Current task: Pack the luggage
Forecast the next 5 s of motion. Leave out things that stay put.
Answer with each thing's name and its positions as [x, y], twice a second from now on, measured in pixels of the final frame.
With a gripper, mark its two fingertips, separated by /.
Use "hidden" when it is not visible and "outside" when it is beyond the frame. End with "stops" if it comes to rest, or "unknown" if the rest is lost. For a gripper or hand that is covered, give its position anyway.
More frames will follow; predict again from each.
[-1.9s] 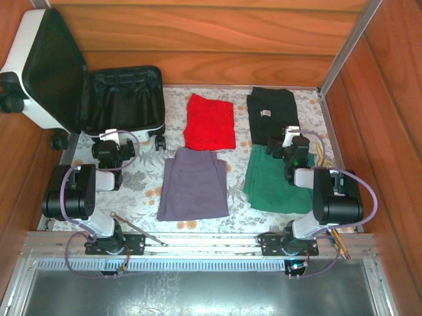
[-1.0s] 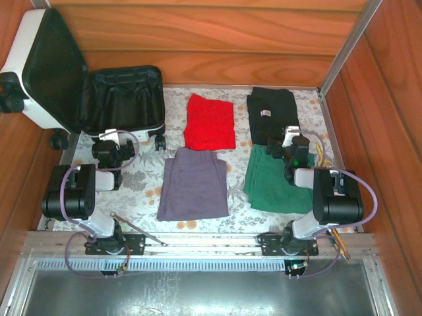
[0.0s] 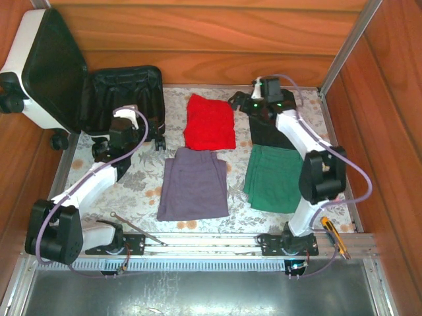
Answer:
folded purple garment: [194, 184] [194, 184] [194, 184] [194, 184] [194, 184] [194, 184] [192, 180] [187, 171] [176, 156] [157, 136] [138, 115]
robot's left gripper: [133, 121]/[156, 118] [148, 135]/[170, 132] [150, 175]/[170, 169] [162, 182]/[180, 174] [165, 176]/[184, 168] [162, 174]/[182, 167] [178, 169]/[185, 166] [177, 168]/[181, 166] [157, 144]/[162, 143] [126, 117]/[132, 116] [111, 101]/[117, 101]
robot's right gripper: [230, 101]/[246, 109] [216, 123]/[235, 129] [196, 153]/[217, 152] [212, 163]/[234, 164] [210, 168]/[230, 170] [210, 167]/[227, 169] [208, 168]/[215, 169] [206, 165]/[212, 164] [189, 133]/[194, 131] [164, 106]/[168, 103] [150, 91]/[154, 88]

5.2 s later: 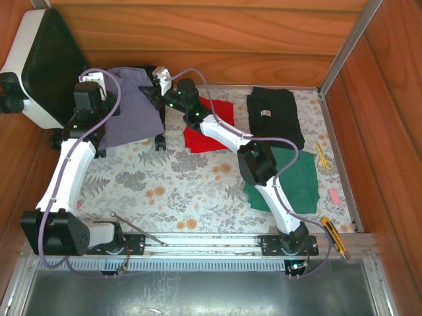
robot's left gripper: [102, 95]/[108, 95] [98, 80]/[104, 79] [105, 87]/[110, 87] [110, 88]/[115, 88] [96, 83]/[118, 81] [90, 79]/[112, 77] [138, 98]/[162, 99] [170, 160]/[191, 154] [191, 172]/[206, 158] [203, 164]/[211, 146] [209, 159]/[212, 142]
robot's right gripper: [142, 85]/[146, 81] [139, 75]/[143, 71] [143, 83]/[147, 79] [150, 85]/[162, 78] [174, 69]/[191, 61] [196, 83]/[213, 77] [235, 98]/[248, 104] [227, 126]/[238, 133] [223, 134]/[232, 139] [222, 147]/[223, 147] [220, 143]/[220, 143]

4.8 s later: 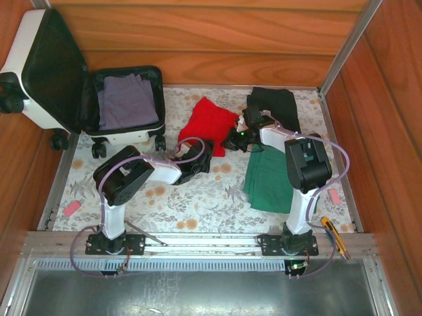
folded red garment: [208, 127] [208, 128] [209, 128] [212, 131] [211, 135] [211, 139] [210, 140] [209, 140] [187, 127] [160, 112] [145, 104]
robot's left gripper: [208, 160]/[212, 142] [208, 155]/[210, 143] [205, 148]/[205, 147] [201, 148]/[202, 147] [194, 155]/[195, 155] [194, 156]/[195, 156] [195, 156]/[196, 155] [197, 156]/[198, 155] [193, 147]/[194, 146] [169, 121]/[170, 120] [143, 125]/[144, 124]
robot's right gripper: [221, 145]/[221, 145] [219, 142]/[219, 143] [217, 144]/[221, 147] [230, 129]/[242, 134] [222, 124]/[235, 127] [212, 123]/[226, 122] [209, 121]/[218, 120] [209, 121]/[210, 121] [190, 98]/[190, 98] [160, 70]/[161, 70] [138, 78]/[138, 77]

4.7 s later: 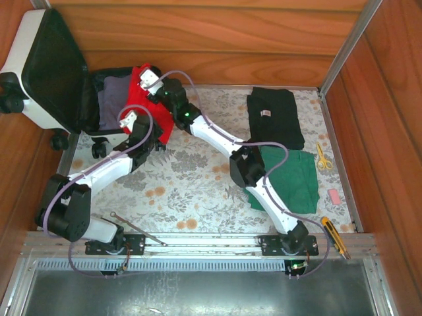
folded red garment: [149, 105] [142, 102] [136, 99] [139, 100] [145, 102] [161, 112] [180, 124] [199, 141] [218, 157] stops
robot's left gripper: [153, 125]/[154, 124] [141, 123]/[141, 122] [135, 114]/[135, 113] [117, 95]/[118, 95] [124, 94]/[126, 95] [136, 114]/[137, 115] [178, 104]/[179, 106] [201, 122]/[202, 122] [196, 159]/[197, 159] stops
robot's right gripper: [146, 75]/[147, 74] [136, 76]/[136, 75] [136, 75]/[137, 75] [158, 64]/[158, 63] [175, 93]/[176, 93] [183, 107]/[185, 106] [206, 108]/[207, 107] [250, 102]/[252, 102] [235, 146]/[247, 144] [240, 136]/[255, 133] [210, 168]/[213, 167]

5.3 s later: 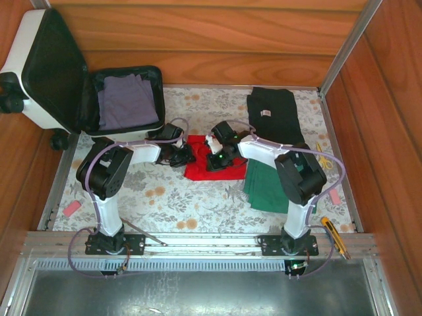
folded red garment: [216, 157] [215, 157] [212, 155] [184, 153] [156, 151] [137, 130] [132, 107] [132, 104] [132, 102] stops
robot's left gripper: [194, 160]/[195, 159] [193, 161]/[194, 160] [192, 153]/[193, 153] [170, 132]/[171, 133] [144, 135]/[145, 136] [131, 110]/[131, 111] [122, 89]/[122, 90] [125, 91]/[126, 92] [115, 64]/[126, 83] [109, 57]/[126, 73] [118, 76]/[134, 91]
robot's right gripper: [207, 170]/[208, 170] [202, 133]/[202, 133] [217, 126]/[220, 126] [234, 120]/[236, 120] [236, 127]/[237, 127] [235, 127]/[235, 127] [236, 130]/[236, 130] [235, 125]/[236, 124] [226, 128]/[233, 124] [223, 131]/[231, 128] [217, 137]/[224, 133]

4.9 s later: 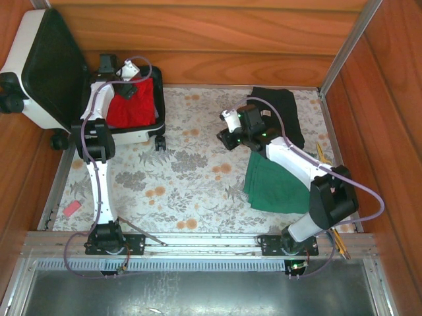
folded green garment: [282, 179] [282, 179] [282, 179] [282, 179] [282, 179] [282, 179] [282, 179] [282, 179] [282, 179] [259, 176] [226, 158]
folded black garment: [274, 118] [274, 118] [274, 118] [274, 118] [274, 118] [274, 118] [274, 118] [274, 118] [274, 118] [274, 117] [266, 111]
robot's left gripper: [117, 74]/[133, 90] [120, 72]/[137, 85] [112, 77]/[130, 84] [121, 79]/[129, 78] [131, 92]/[138, 89] [141, 89]/[151, 85] [153, 74]/[162, 70] [147, 101]/[163, 98] [146, 144]/[167, 139] [141, 158]/[161, 152] [152, 173]/[167, 163]
robot's right gripper: [217, 136]/[225, 132] [216, 140]/[223, 135] [215, 142]/[222, 138] [216, 140]/[220, 138] [219, 143]/[222, 141] [220, 143]/[224, 141] [224, 144]/[230, 141] [251, 148]/[267, 150] [244, 174]/[263, 175] [233, 167]/[237, 167] [200, 137]/[213, 140]

